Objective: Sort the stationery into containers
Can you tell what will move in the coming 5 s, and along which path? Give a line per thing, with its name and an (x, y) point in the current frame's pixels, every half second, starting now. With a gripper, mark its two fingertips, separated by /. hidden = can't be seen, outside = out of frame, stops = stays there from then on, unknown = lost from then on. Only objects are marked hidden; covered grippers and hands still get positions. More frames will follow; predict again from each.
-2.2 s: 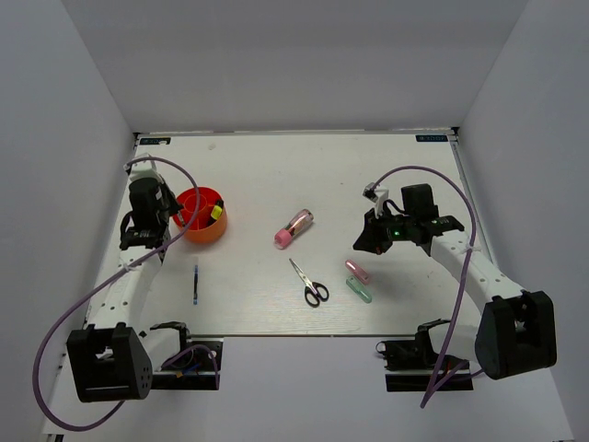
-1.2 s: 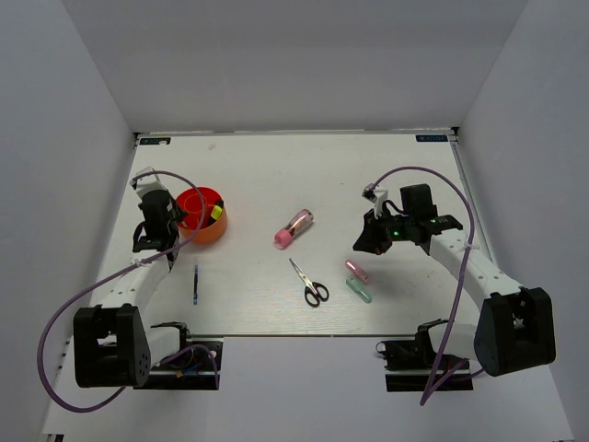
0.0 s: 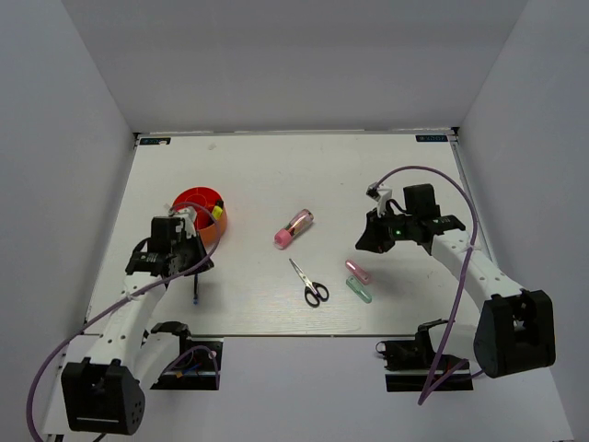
blue pen: (195, 285) (195, 285) (195, 285) (195, 285) (195, 285) (195, 285) (195, 288) (198, 263) (195, 235) (182, 212) hidden
robot's left gripper: (210, 264)/(212, 263) (200, 268)/(206, 267) (192, 268)/(200, 267) (188, 263)/(197, 262) (189, 263)/(198, 262) (193, 263)/(199, 263) (194, 266)/(197, 266) (197, 255)/(200, 255) (190, 203)/(193, 203) (171, 175)/(174, 174) (167, 180)/(171, 179)

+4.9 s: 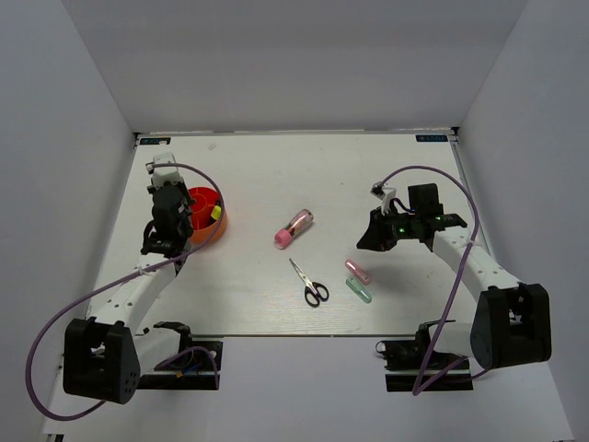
robot's left gripper: (170, 181)/(173, 180) (164, 186)/(167, 184) (164, 188)/(167, 186) (165, 200)/(171, 197) (168, 194)/(171, 192) (221, 235)/(236, 235) (221, 261)/(238, 263) (215, 260)/(235, 263) stops
robot's right gripper: (357, 245)/(358, 244) (356, 245)/(357, 245) (356, 246)/(357, 245) (356, 246)/(358, 245) (352, 249)/(363, 242) (366, 244)/(370, 242) (354, 249)/(361, 243) (347, 259)/(357, 249) (347, 265)/(356, 254) (347, 268)/(355, 258) (348, 267)/(351, 263)

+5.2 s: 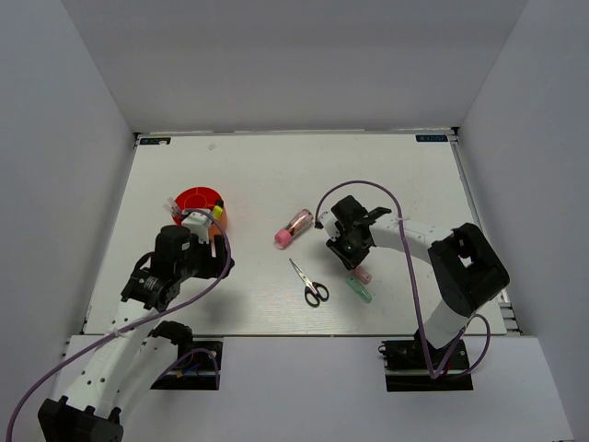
small pink translucent tube: (359, 272) (332, 228) (282, 197) (232, 168) (218, 170) (207, 176) (205, 177) (202, 183) (205, 187) (208, 188) (236, 182)
robot's left gripper: (211, 259)/(233, 261) (205, 255)/(227, 258) (178, 247)/(203, 246) (157, 251)/(183, 244) stops
robot's right gripper: (348, 267)/(351, 263) (320, 226)/(323, 221) (265, 184)/(268, 178) (224, 164)/(226, 159) (208, 157)/(210, 152) (200, 171)/(202, 166) (198, 172)/(200, 168) (196, 181)/(197, 176) (199, 189)/(201, 185) (199, 197)/(205, 183) (203, 194)/(210, 174)

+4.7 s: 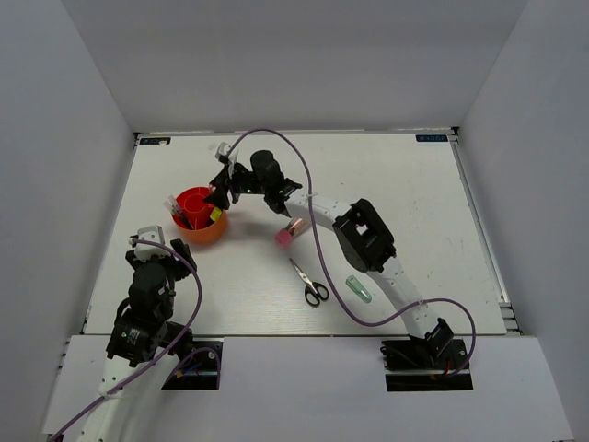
small pink translucent tube: (212, 189) (254, 177) (293, 167) (296, 167) (296, 167) (296, 167) (298, 168) (302, 169) stops
robot's left gripper: (158, 251)/(185, 245) (157, 251)/(184, 245) (157, 250)/(184, 244) (159, 250)/(186, 245) (162, 250)/(189, 245) (171, 251)/(198, 248) stops
robot's right gripper: (203, 199)/(209, 184) (204, 195)/(210, 175) (208, 194)/(214, 178) (255, 160)/(257, 158) (297, 151)/(301, 150) (298, 161)/(301, 161) (289, 153)/(291, 153) (292, 163)/(293, 163) (293, 164)/(293, 164) (294, 153)/(303, 149) (305, 163)/(314, 159)

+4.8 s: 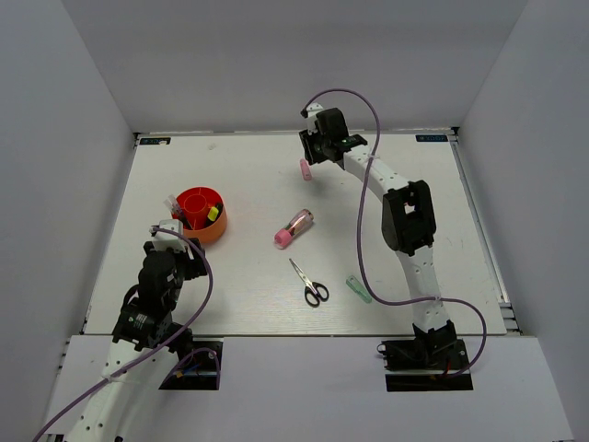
small pink translucent tube: (306, 169) (306, 169) (306, 169) (302, 174) (286, 177) (245, 174) (217, 175) (210, 184) (214, 186) (225, 183) (235, 174)
robot's left gripper: (176, 250)/(202, 249) (176, 251)/(202, 249) (176, 251)/(202, 249) (176, 251)/(202, 249) (174, 250)/(201, 248) (170, 249)/(197, 246) (158, 249)/(185, 243) (151, 250)/(178, 243) stops
robot's right gripper: (306, 158)/(315, 154) (303, 172)/(311, 168) (301, 174)/(310, 170) (302, 174)/(308, 171) (292, 175)/(297, 172) (252, 174)/(255, 169) (223, 176)/(223, 169) (218, 185)/(214, 180) (214, 180)/(210, 176) (235, 181)/(231, 178) (233, 182)/(229, 179)

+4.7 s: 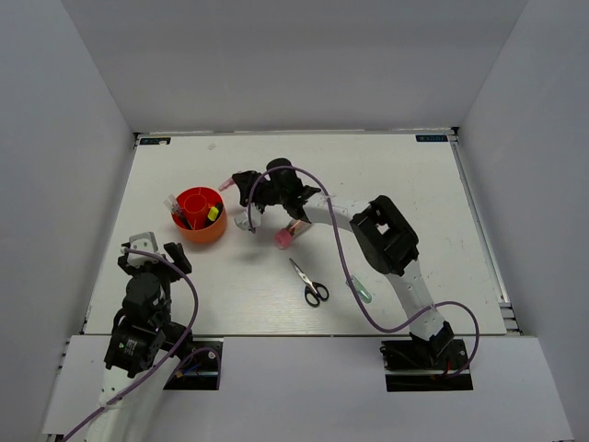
small pink translucent tube: (229, 182) (239, 167) (249, 152) (279, 174) (287, 191) (281, 191) (275, 191) stops
robot's left gripper: (150, 251)/(177, 243) (150, 250)/(177, 243) (185, 228)/(209, 229) (219, 192)/(241, 194) (233, 195)/(242, 184) (246, 187)/(251, 175) (262, 193)/(267, 181) (269, 190)/(273, 181) (274, 189)/(275, 185) stops
robot's right gripper: (236, 181)/(233, 177) (228, 177)/(225, 174) (257, 157)/(256, 150) (294, 193)/(295, 185) (296, 197)/(297, 190) (285, 195)/(286, 187) (283, 197)/(285, 189) (283, 196)/(284, 189) (283, 196)/(284, 189) (283, 197)/(284, 189) (282, 209)/(288, 180)

